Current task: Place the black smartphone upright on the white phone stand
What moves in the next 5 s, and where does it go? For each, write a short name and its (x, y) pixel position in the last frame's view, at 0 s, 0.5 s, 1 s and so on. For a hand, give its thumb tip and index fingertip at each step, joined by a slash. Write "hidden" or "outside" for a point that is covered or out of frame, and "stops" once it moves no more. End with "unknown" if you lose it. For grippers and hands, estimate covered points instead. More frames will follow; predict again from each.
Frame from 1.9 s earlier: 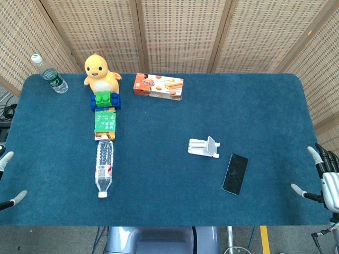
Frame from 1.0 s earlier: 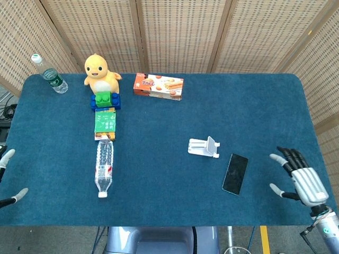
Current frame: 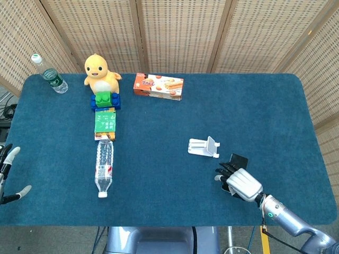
black smartphone: (235, 174) (235, 174) (239, 174) (264, 166) (274, 159) stops
left robot hand: (31, 186)/(19, 148) (31, 186)/(20, 147) (33, 186)/(23, 148) (35, 187)/(26, 149) stops
right robot hand: (229, 187)/(216, 179) (231, 190)/(219, 181) (239, 194)/(227, 185) (268, 193)/(255, 183) (291, 192)/(282, 181) (296, 185)/(288, 157) (277, 172)/(277, 142) (261, 168)/(262, 142) (259, 167)/(260, 143) (261, 167)/(265, 144) (262, 167)/(266, 146)

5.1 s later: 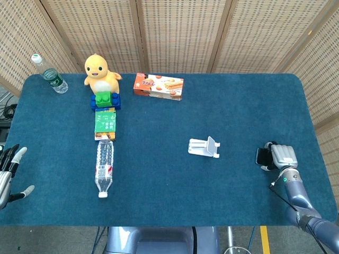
black smartphone: (274, 159) (276, 160) (259, 141) (238, 134) (223, 136) (216, 139) (212, 142) stops
right robot hand: (262, 167)/(266, 146) (264, 169)/(267, 148) (249, 152)/(253, 130) (228, 146)/(232, 128) (216, 149)/(217, 132) (209, 151)/(209, 134) (205, 154)/(204, 137) (205, 154)/(204, 137) (207, 152)/(200, 124) (211, 148)/(204, 119) (248, 149)/(249, 111)

